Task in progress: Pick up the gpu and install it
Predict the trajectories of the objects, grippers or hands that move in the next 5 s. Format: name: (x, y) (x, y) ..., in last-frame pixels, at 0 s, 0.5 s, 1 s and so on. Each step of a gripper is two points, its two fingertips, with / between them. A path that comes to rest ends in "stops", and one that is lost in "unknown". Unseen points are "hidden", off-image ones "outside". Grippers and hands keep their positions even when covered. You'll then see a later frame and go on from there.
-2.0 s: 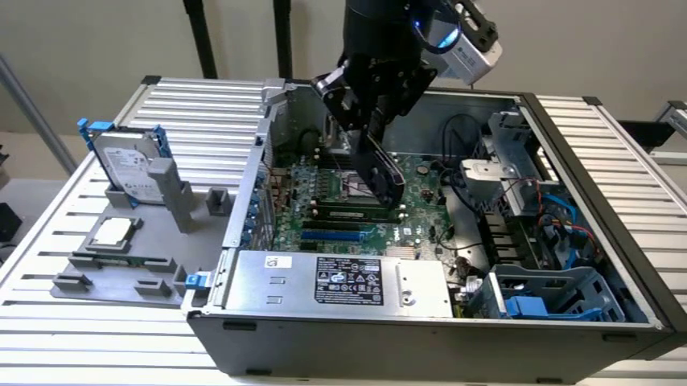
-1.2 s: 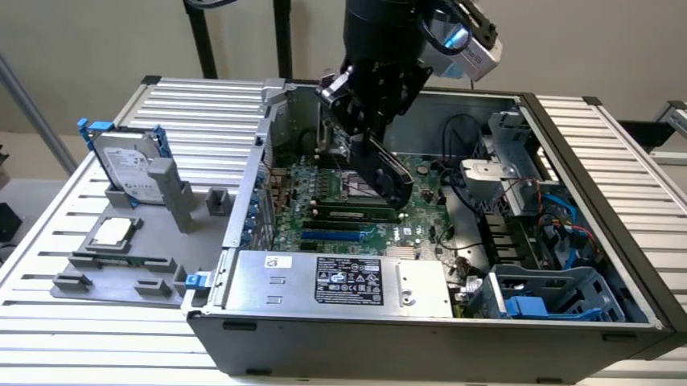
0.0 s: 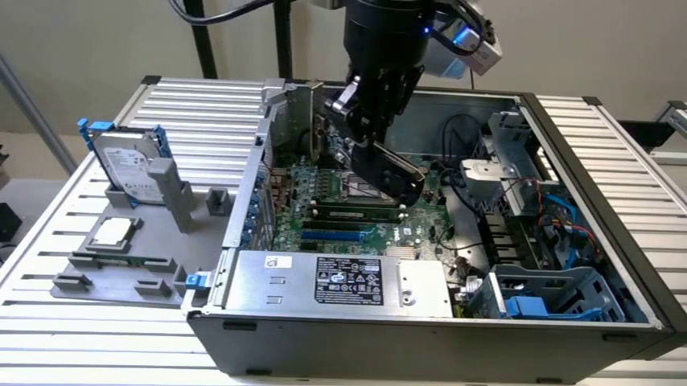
black graphics card: (365, 160) (365, 160) (365, 161) (365, 163) (365, 165) (364, 168) (363, 172) (362, 175) (359, 179) (351, 186) (344, 194)
gripper: (369, 153)/(369, 153) (370, 155)/(370, 155) (371, 156)/(371, 156) (371, 158)/(371, 158) (370, 161)/(370, 161) (369, 164)/(369, 164) (368, 168)/(368, 168) (367, 171)/(367, 171) (362, 176)/(362, 176) (357, 184)/(357, 184) (349, 190)/(349, 190)

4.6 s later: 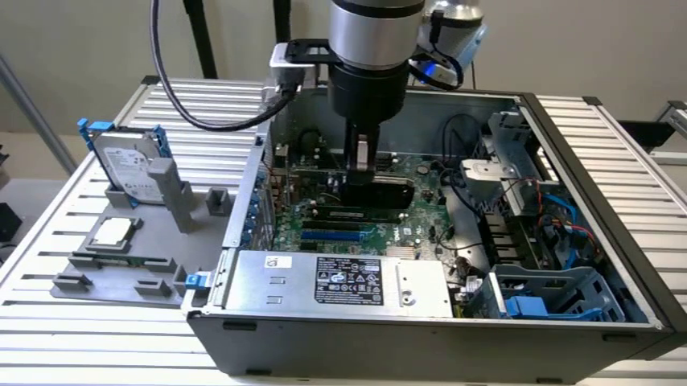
black graphics card: (350, 188) (342, 195) (337, 202) (336, 204) (335, 208) (333, 212) stops
gripper: (355, 186)/(355, 186) (347, 191)/(347, 191) (341, 196)/(341, 196) (341, 200)/(341, 200) (339, 205)/(339, 205) (338, 208)/(338, 208) stops

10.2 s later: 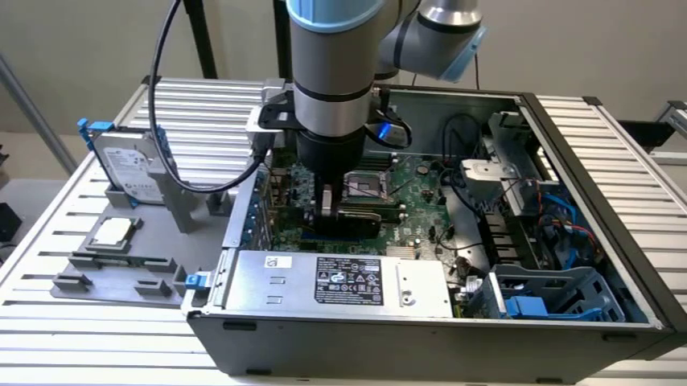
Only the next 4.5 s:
gripper: (330, 219)/(330, 219) (330, 219)/(330, 219) (329, 219)/(329, 219) (328, 218)/(328, 218) (328, 220)/(328, 220) (329, 220)/(329, 220) (330, 190)/(327, 238) (330, 180)/(327, 228) (329, 182)/(328, 209) (329, 196)/(329, 196)

